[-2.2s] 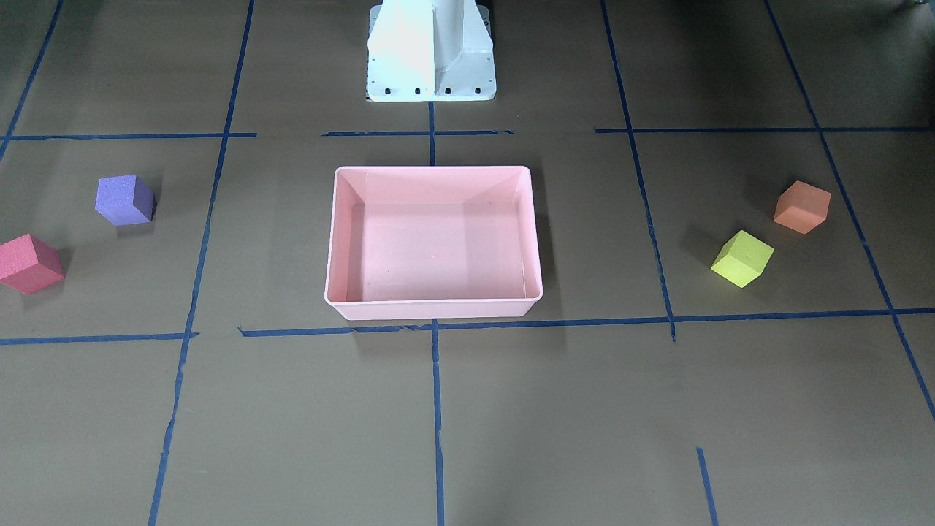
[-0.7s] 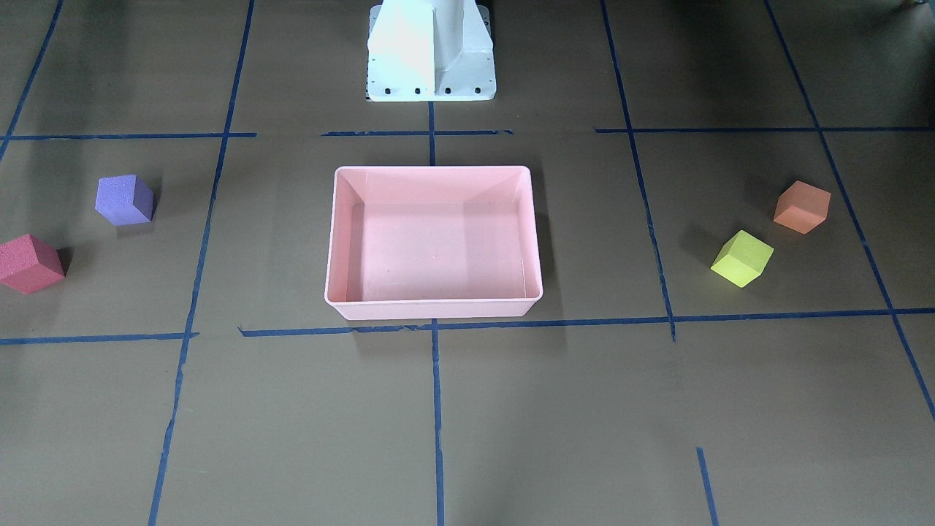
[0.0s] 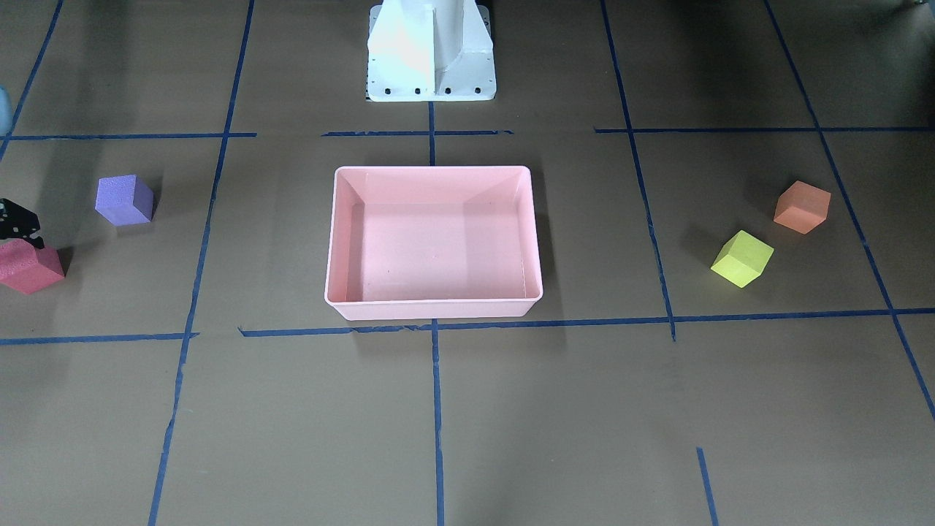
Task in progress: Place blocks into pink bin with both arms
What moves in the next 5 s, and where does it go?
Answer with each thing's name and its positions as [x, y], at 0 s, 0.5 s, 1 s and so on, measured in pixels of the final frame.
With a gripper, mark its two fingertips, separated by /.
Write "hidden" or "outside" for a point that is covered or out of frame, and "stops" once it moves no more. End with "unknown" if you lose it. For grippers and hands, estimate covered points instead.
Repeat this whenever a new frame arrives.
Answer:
red block: [29, 264] [58, 271] [87, 278] [177, 257] [303, 219] [403, 198] [428, 223] stops
robot's left gripper: outside/[934, 121] outside/[934, 121] outside/[934, 121] outside outside outside/[920, 168] [878, 228]/[824, 204] [813, 250]/[764, 225] [771, 265]/[725, 242] [759, 266]/[714, 244] [741, 266]/[712, 252]
robot's right gripper: [43, 247]/outside [52, 263]/[16, 278] [86, 274]/[48, 289] [213, 254]/[174, 263] [358, 218]/[321, 220] [430, 188]/[388, 187] [416, 180]/[360, 180] [358, 179]/[297, 185] [342, 182]/[281, 189] stops

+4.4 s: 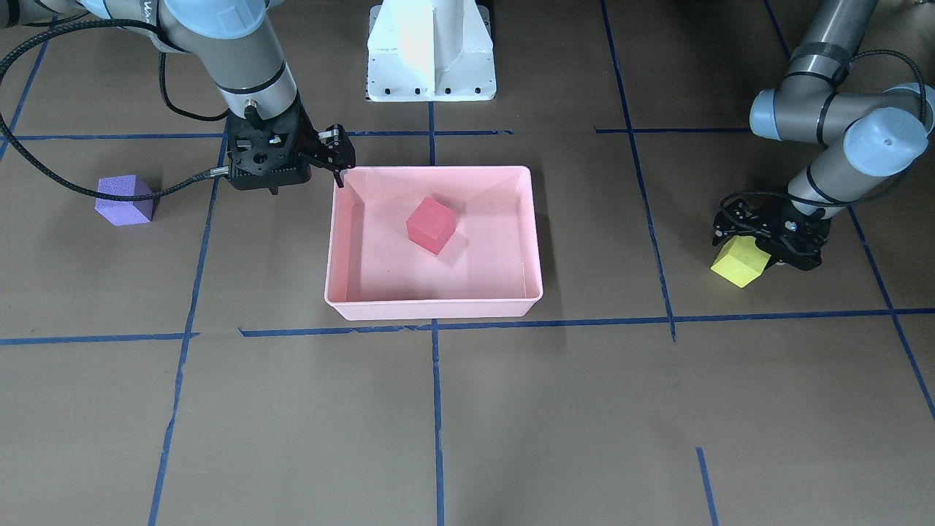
purple block: [124, 200] [124, 200] [124, 200] [124, 200] [124, 200] [124, 200] [124, 200] [127, 200] [141, 197] [154, 195] [194, 190]
yellow block: [742, 259] [730, 260] [718, 261] [643, 232] [566, 201] [534, 201] [506, 204] [484, 206] stops
robot's left gripper: [761, 265]/[716, 243] [743, 265]/[713, 251] [723, 266]/[692, 254] [662, 233]/[627, 225] [560, 197]/[522, 194] [548, 187]/[491, 182] [546, 185]/[489, 179] [547, 185]/[490, 179] [550, 185]/[492, 179] [593, 192]/[536, 177] [693, 205]/[636, 179]
robot's right gripper: [339, 183]/[278, 190] [336, 184]/[276, 190] [318, 185]/[256, 195] [234, 184]/[171, 202] [167, 177]/[106, 198] [128, 175]/[69, 192] [141, 187]/[85, 195] [147, 189]/[94, 196] [153, 188]/[119, 193] [178, 182]/[146, 188] [226, 177]/[191, 181]

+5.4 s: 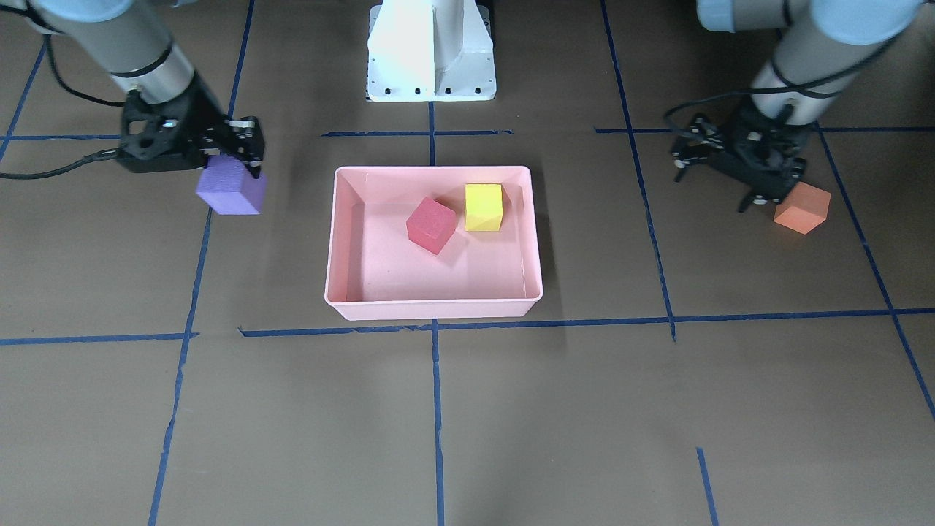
purple block: [231, 186] [295, 193] [359, 200] [401, 207] [388, 216] [375, 226] stops
orange block: [802, 207] [802, 207] [802, 207] [802, 207] [802, 207] [802, 207] [802, 207] [800, 209] [790, 216] [780, 223] [755, 230]
robot's left gripper: [775, 207]/[716, 178] [803, 205]/[745, 175] [805, 206]/[747, 177] [817, 205]/[760, 177] [837, 219]/[787, 193] [852, 204]/[803, 185] [851, 203]/[804, 186] [837, 205]/[791, 189] [821, 207]/[777, 190] [804, 219]/[774, 208] [778, 232]/[746, 220]
robot's right gripper: [297, 167]/[261, 168] [400, 171]/[366, 168] [432, 176]/[389, 172] [397, 183]/[337, 181] [364, 187]/[303, 187] [357, 187]/[297, 186] [354, 187]/[294, 186] [350, 187]/[290, 186] stops

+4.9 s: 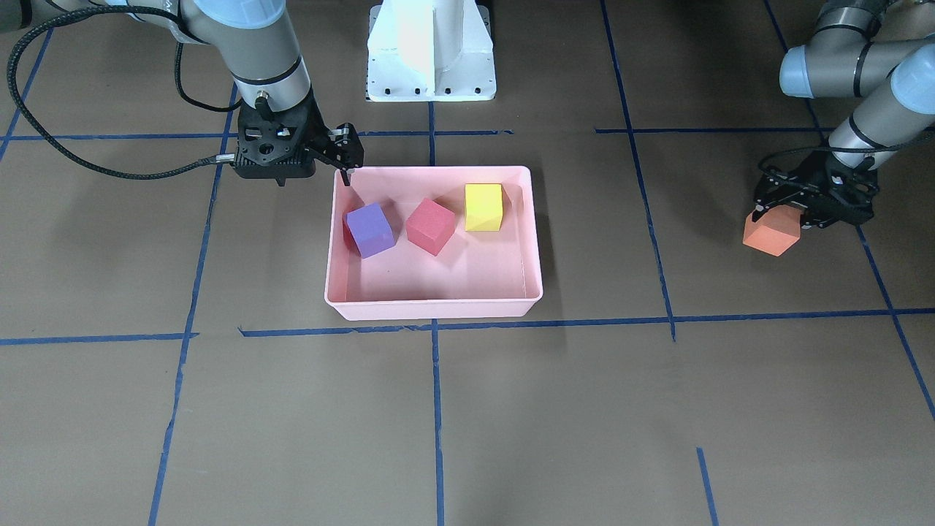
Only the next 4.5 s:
orange block: [771, 229] [680, 234] [588, 238] [497, 242] stops
robot's left gripper: [785, 231]/[755, 219] [709, 225]/[673, 216] [564, 198]/[527, 195] [529, 203]/[469, 203] [623, 213]/[563, 203] [789, 230]/[726, 210] outside/[877, 190] outside outside outside
robot's right gripper: [346, 181]/[286, 182] [345, 181]/[285, 182] [341, 182]/[281, 185] [313, 188]/[249, 195] [216, 206]/[148, 219] [38, 205]/outside outside outside stops

